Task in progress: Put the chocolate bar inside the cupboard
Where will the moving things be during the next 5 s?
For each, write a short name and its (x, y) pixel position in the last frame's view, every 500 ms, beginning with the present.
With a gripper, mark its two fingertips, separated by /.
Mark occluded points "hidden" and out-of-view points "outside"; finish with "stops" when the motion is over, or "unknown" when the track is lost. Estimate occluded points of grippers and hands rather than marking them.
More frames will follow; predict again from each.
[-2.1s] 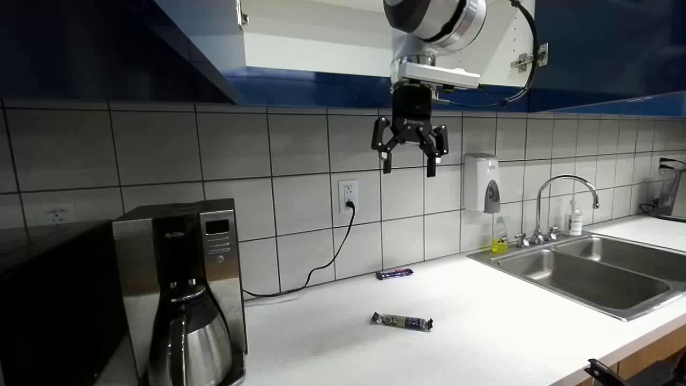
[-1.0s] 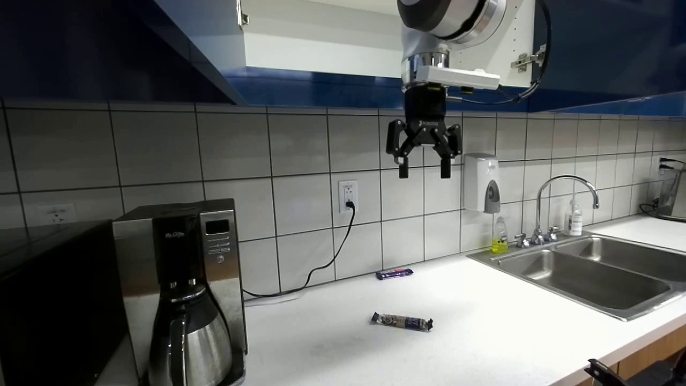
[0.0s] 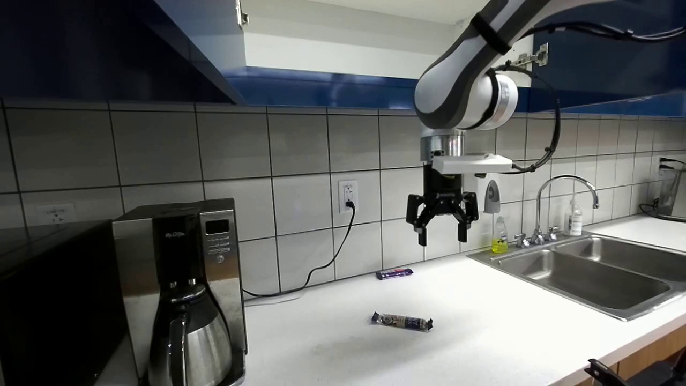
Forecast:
gripper: (460, 240)/(425, 244) (452, 267)/(419, 270) (435, 286)/(404, 289) (421, 292)/(391, 296) (421, 292)/(392, 295) (421, 293)/(394, 299) (422, 290)/(401, 300) (415, 292)/(401, 305) (410, 296)/(401, 310) (412, 304)/(405, 319) (412, 310)/(405, 326)

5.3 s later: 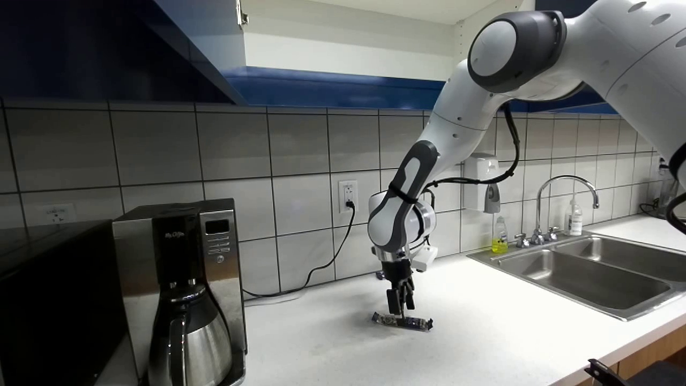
dark wrapped chocolate bar: (402, 322) (402, 322) (402, 322) (400, 320) (394, 306) (393, 299) (399, 298) (417, 298) (435, 290) (433, 254) (419, 205)
gripper: (410, 309)/(403, 325) (409, 312)/(403, 328) (408, 321)/(406, 328) (408, 320)/(405, 326) (401, 307)/(397, 313) (400, 299)/(394, 304) (406, 300)/(397, 304) (422, 299)/(413, 302) (441, 292)/(431, 295) (438, 256)/(427, 258) (426, 208)/(414, 209)

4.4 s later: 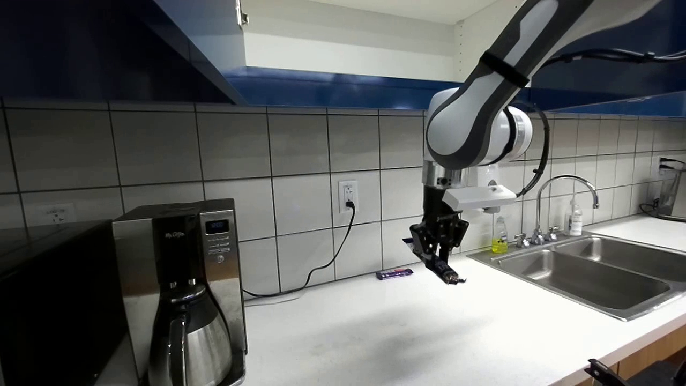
dark wrapped chocolate bar: (435, 264) (422, 213) (405, 173) (394, 146) (385, 113) (381, 79) (376, 63) (370, 48) (366, 60) (364, 71) (364, 74)
gripper: (441, 265)/(430, 268) (428, 217)/(417, 218) (412, 176)/(400, 176) (399, 149)/(387, 147) (391, 115)/(378, 112) (387, 78)/(374, 75) (382, 50)/(369, 46) (376, 50)/(363, 45) (370, 62)/(358, 59) (367, 73)/(356, 70) (375, 78)/(348, 71)

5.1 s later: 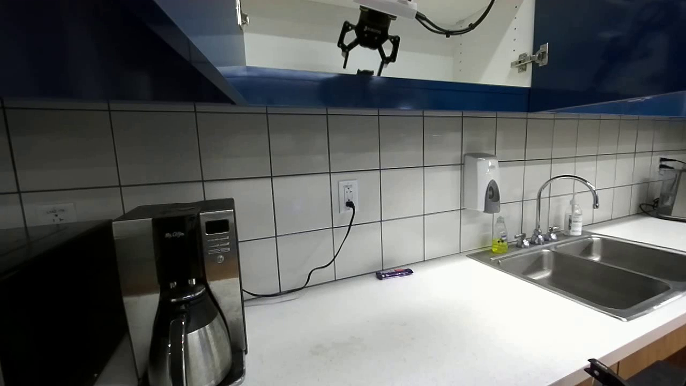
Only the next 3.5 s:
gripper: (377, 76)/(347, 69) (378, 71)/(346, 63) (379, 59)/(346, 50) (391, 51)/(356, 40) (410, 74)/(374, 63) (427, 147)/(390, 137) (443, 206)/(406, 202) (453, 237)/(416, 237)

